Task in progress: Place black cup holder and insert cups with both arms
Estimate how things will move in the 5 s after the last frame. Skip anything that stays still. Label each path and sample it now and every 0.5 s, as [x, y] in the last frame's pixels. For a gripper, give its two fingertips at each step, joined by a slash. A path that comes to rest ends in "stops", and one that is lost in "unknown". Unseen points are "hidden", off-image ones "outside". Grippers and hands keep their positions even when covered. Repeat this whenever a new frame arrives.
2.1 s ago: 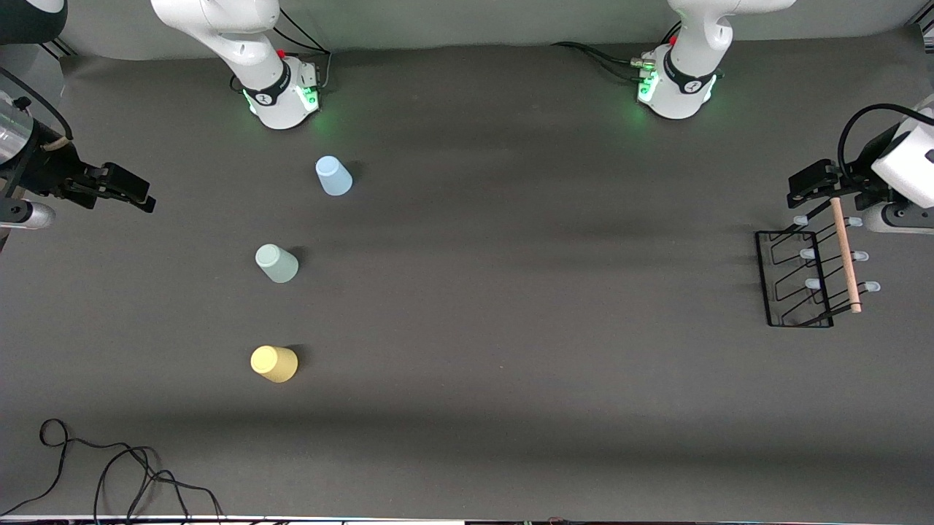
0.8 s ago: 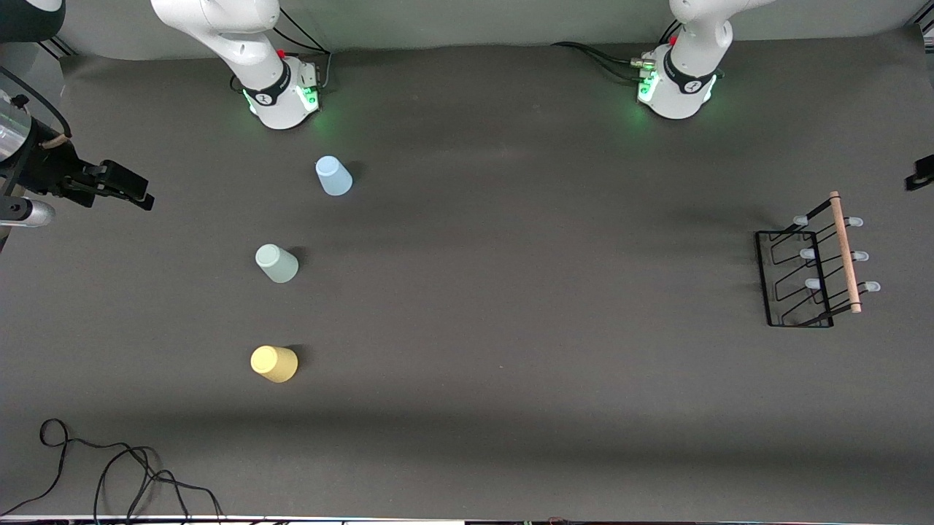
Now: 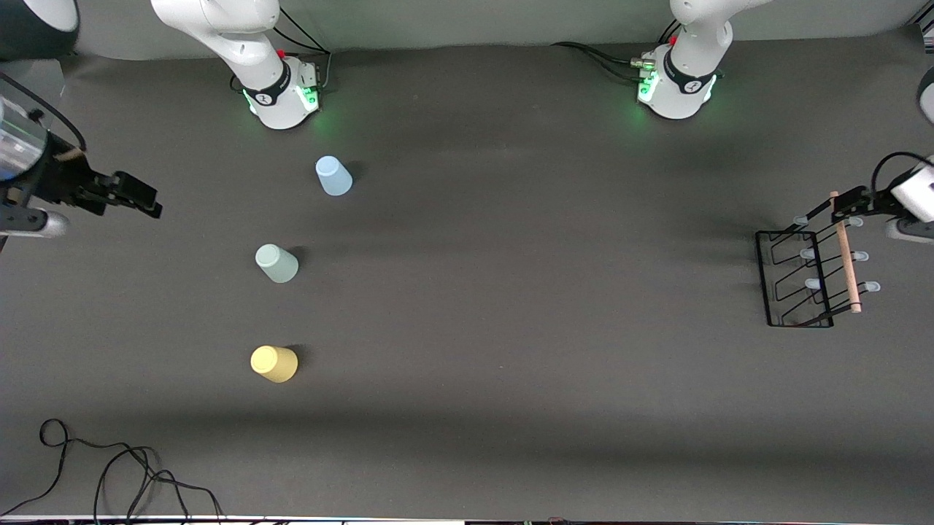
black wire cup holder with wooden handle: [816, 268] [816, 268] [816, 268] [817, 268] [874, 251] [808, 263] [662, 266] [492, 265] [453, 263] [444, 267] [444, 268]
pale green cup: [277, 262] [277, 262] [277, 262] [277, 262] [277, 262] [277, 262] [260, 258] [237, 252] [256, 242] [289, 241] [327, 239]
robot's left gripper: [837, 219]/[889, 226] [826, 235]/[874, 243] [825, 241]/[864, 248] [836, 246]/[844, 247] [905, 226]/[915, 226] [852, 237]/[862, 237] [630, 248]/[639, 247] [481, 223]/[490, 222] [443, 229]/[451, 228] [431, 243]/[438, 242] [431, 254]/[454, 252]
robot's right gripper: [106, 210]/[158, 213] [144, 231]/[192, 234] [206, 252]/[248, 253] [239, 261]/[277, 263] [251, 267]/[288, 267] [251, 258]/[287, 257] [250, 255]/[276, 254] [214, 244]/[245, 245] [224, 233]/[256, 233] [271, 231]/[302, 233] [304, 228]/[334, 231]

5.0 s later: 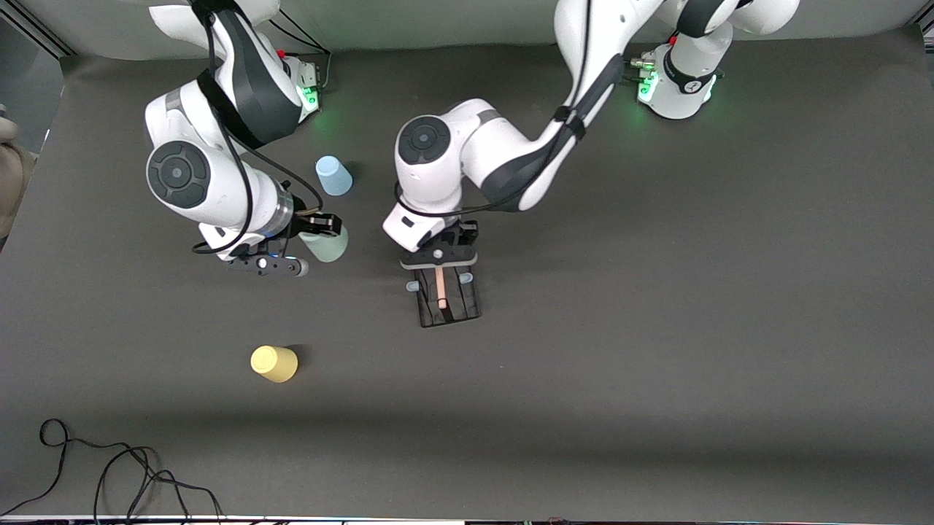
pale green cup: [324, 239] [378, 232] [396, 229] [404, 235] stops
yellow cup: [274, 363] [274, 363] [274, 363] [274, 363] [274, 363] [274, 363] [274, 363] [274, 363] [279, 363] [320, 347] [381, 314]
robot's left gripper: [431, 253]/[452, 251] [496, 262]/[545, 263] [700, 271]/[747, 278] [835, 237]/[891, 242] [844, 202]/[907, 204] [800, 205]/[865, 207] stops
robot's right gripper: [302, 228]/[333, 231] [359, 220]/[388, 224] [376, 214]/[405, 218] [382, 223]/[411, 227] [367, 231]/[408, 237] [262, 305]/[304, 309] [219, 349]/[259, 353] [239, 358]/[277, 361] [255, 360]/[281, 362] [303, 346]/[332, 349] [357, 302]/[386, 310]

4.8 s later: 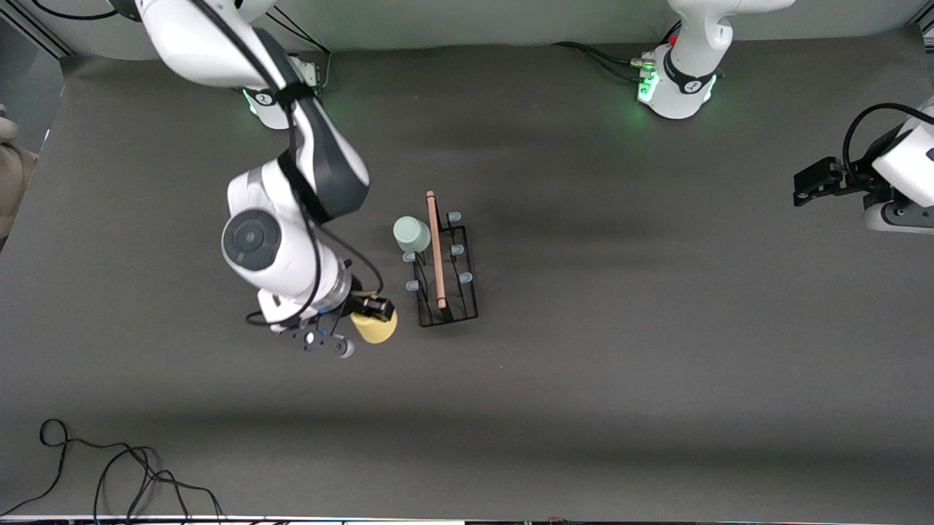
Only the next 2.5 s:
yellow cup: [374, 321] [396, 302] [409, 297] [417, 293] stops
robot's right gripper: [354, 310]/[384, 317] [376, 291]/[405, 299] [393, 283]/[421, 290] [384, 286]/[425, 296] [296, 302]/[339, 314] [223, 289]/[268, 299]

